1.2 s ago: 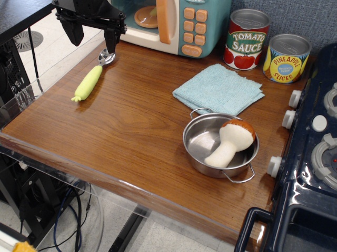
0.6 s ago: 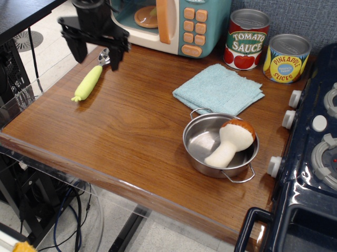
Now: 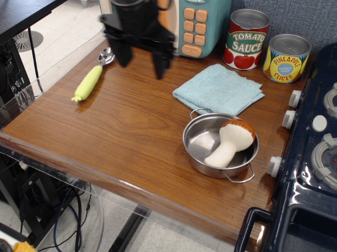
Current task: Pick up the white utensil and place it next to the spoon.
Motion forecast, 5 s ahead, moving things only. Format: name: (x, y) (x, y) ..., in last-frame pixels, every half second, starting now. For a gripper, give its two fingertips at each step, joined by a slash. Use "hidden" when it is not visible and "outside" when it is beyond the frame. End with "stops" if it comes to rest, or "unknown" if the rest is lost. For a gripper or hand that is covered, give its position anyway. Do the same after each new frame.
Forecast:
white toy mushroom with brown cap: (232, 142) (232, 142) (232, 143) (226, 124) (215, 91) (203, 59) (171, 31) (150, 39) (142, 53) (143, 54) (147, 56)
black robot gripper: (124, 66)/(160, 78) (175, 107)/(211, 124) (199, 142)/(233, 162) (191, 134)/(220, 151) (183, 107)/(208, 120) (176, 80)/(195, 90) (150, 53)/(166, 59) (133, 57)/(146, 61) (122, 67)/(140, 72) (115, 67)/(143, 74) (117, 66)/(147, 72)

